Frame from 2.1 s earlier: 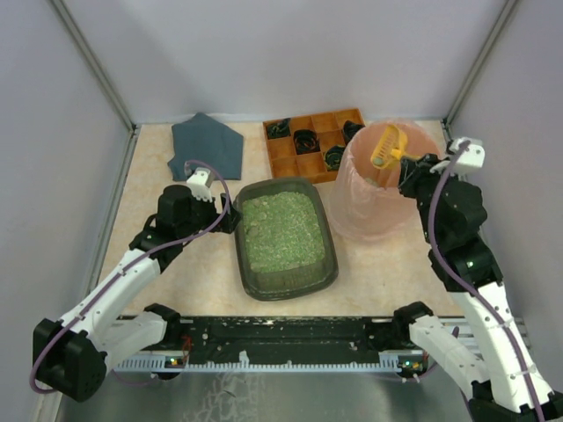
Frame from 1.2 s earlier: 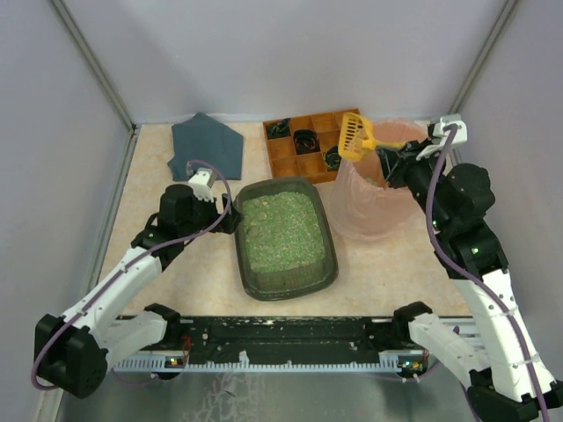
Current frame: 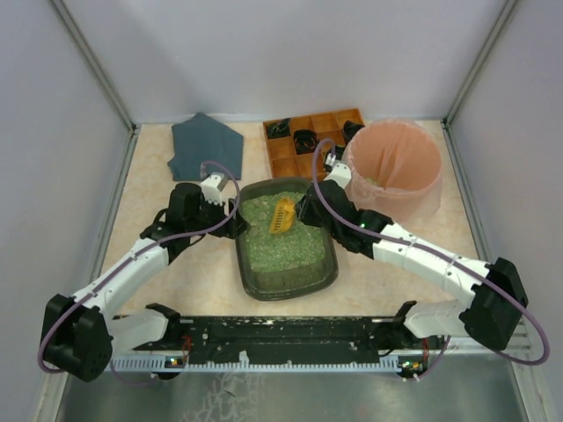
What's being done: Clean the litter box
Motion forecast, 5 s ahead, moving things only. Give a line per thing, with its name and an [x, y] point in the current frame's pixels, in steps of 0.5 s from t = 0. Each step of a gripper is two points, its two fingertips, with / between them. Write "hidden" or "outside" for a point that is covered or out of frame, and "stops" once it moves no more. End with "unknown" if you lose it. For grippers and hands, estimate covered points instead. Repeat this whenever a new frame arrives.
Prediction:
yellow slotted litter scoop: [287, 214] [280, 224] [275, 226] [281, 230] [289, 231] [297, 230] [300, 227] [297, 222] [301, 217] [302, 217] [304, 201]
grey-green litter clump: [254, 232] [254, 232] [254, 232] [258, 230] [267, 229] [274, 226] [277, 223] [282, 217] [283, 217] [286, 217] [288, 201]
robot's left gripper: [231, 220]/[248, 225] [234, 222]/[250, 227] [234, 224]/[250, 228] [234, 224]/[250, 228] [234, 224]/[250, 228] [227, 209]/[245, 215] [224, 209]/[243, 214] [224, 209]/[243, 215] [222, 209]/[242, 214] [220, 208]/[242, 214] [215, 207]/[241, 213]
robot's right gripper: [297, 206]/[300, 207] [290, 216]/[293, 217] [283, 224]/[286, 226] [294, 231]/[296, 233] [308, 234]/[309, 236] [320, 235]/[322, 237] [324, 231]/[325, 232] [323, 228]/[324, 229] [326, 222]/[327, 224] [328, 221]/[329, 223] [333, 209]/[334, 210]

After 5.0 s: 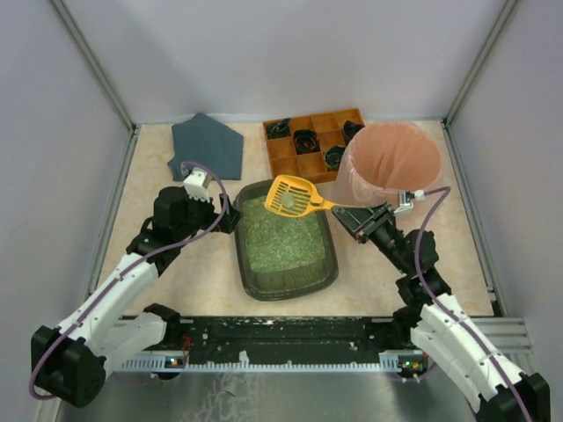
yellow slotted litter scoop: [304, 200] [348, 154] [397, 156] [405, 159] [390, 160] [385, 164] [359, 147] [310, 174] [290, 201] [286, 207] [282, 210]
grey-green litter clump: [288, 200] [335, 150] [387, 153] [390, 163] hidden hidden hidden hidden hidden hidden hidden
robot's right gripper: [334, 207]/[334, 208] [375, 169]/[376, 171] [419, 168]/[421, 171] [415, 167]/[419, 169] [397, 163]/[402, 163] [392, 164]/[397, 164] [395, 146]/[400, 145] [312, 177]/[316, 175] [300, 200]/[304, 200] [296, 203]/[300, 204] [294, 205]/[298, 206]

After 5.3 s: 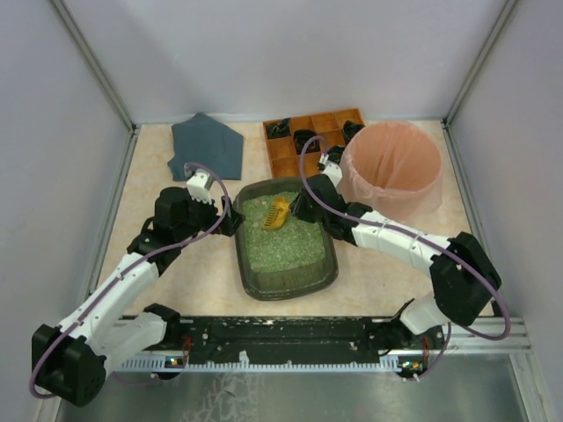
yellow slotted litter scoop: [280, 212] [271, 214] [276, 221] [284, 222] [293, 225] [298, 223] [298, 221] [298, 219] [296, 219] [292, 219] [291, 219]
grey-green litter clump: [260, 215] [255, 216] [259, 219] [268, 221] [275, 222] [281, 219] [282, 217] [282, 217] [280, 218] [277, 219] [275, 219]
robot's right gripper: [291, 207]/[295, 208] [279, 219]/[282, 220] [287, 229]/[289, 230] [297, 231]/[299, 233] [306, 237]/[308, 238] [315, 239]/[316, 240] [316, 238]/[318, 239] [319, 234]/[320, 235] [316, 236]/[317, 237] [312, 233]/[313, 234] [312, 231]/[312, 232]

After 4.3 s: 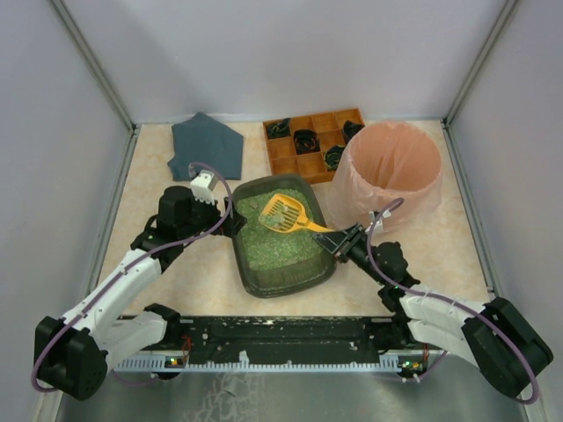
yellow slotted litter scoop: [293, 219] [291, 219] [290, 220] [291, 219] [293, 220] [294, 224] [295, 226] [297, 225] [299, 224] [301, 219] [303, 206]
grey-green litter clump: [277, 219] [276, 219] [275, 220] [276, 219] [279, 220] [280, 224] [280, 227] [282, 226] [284, 225] [285, 219] [287, 205]

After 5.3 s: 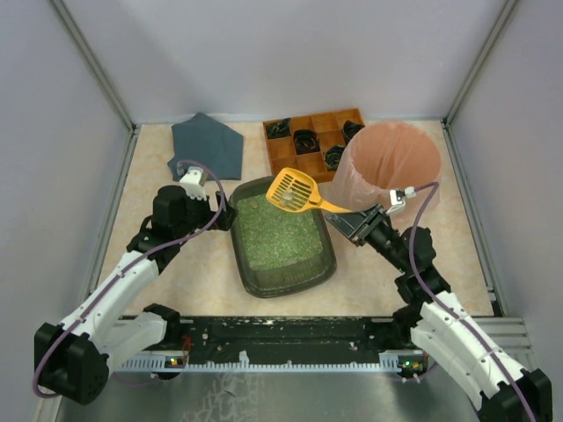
yellow slotted litter scoop: [304, 197] [319, 166] [361, 137] [385, 142] [392, 153] [396, 164] [393, 171] [390, 163] [402, 144] [377, 145] [339, 153]
grey-green litter clump: [288, 196] [304, 164] [346, 133] [370, 138] [379, 152] [383, 168] hidden hidden hidden hidden hidden
robot's right gripper: [327, 214]/[328, 215] [337, 186]/[338, 187] [379, 160]/[379, 162] [398, 165]/[399, 167] [412, 174]/[415, 176] [411, 181]/[415, 182] [399, 187]/[403, 186] [397, 176]/[402, 174] [407, 168]/[413, 167] [403, 155]/[409, 154] [368, 155]/[372, 154]

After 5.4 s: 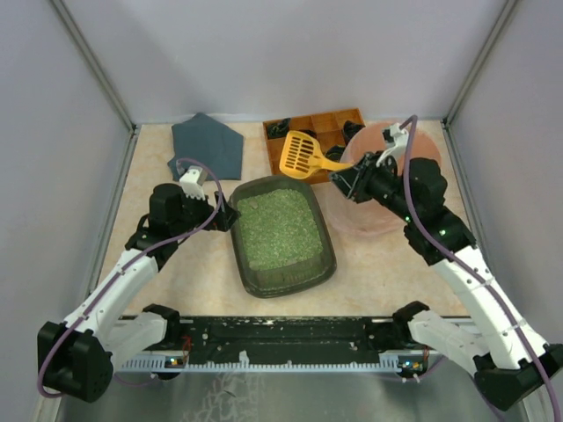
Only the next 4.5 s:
yellow slotted litter scoop: [311, 159] [298, 179] [287, 199] [280, 211] [275, 209] [271, 209] [272, 213] [274, 216] [280, 214] [281, 216]
robot's right gripper: [331, 173]/[334, 173] [301, 198]/[305, 197] [293, 207]/[297, 208] [285, 214]/[288, 216] [279, 211]/[283, 213] [273, 216]/[276, 219] [273, 227]/[275, 229] [280, 229]/[282, 232] [287, 229]/[288, 231] [289, 232]/[292, 234]

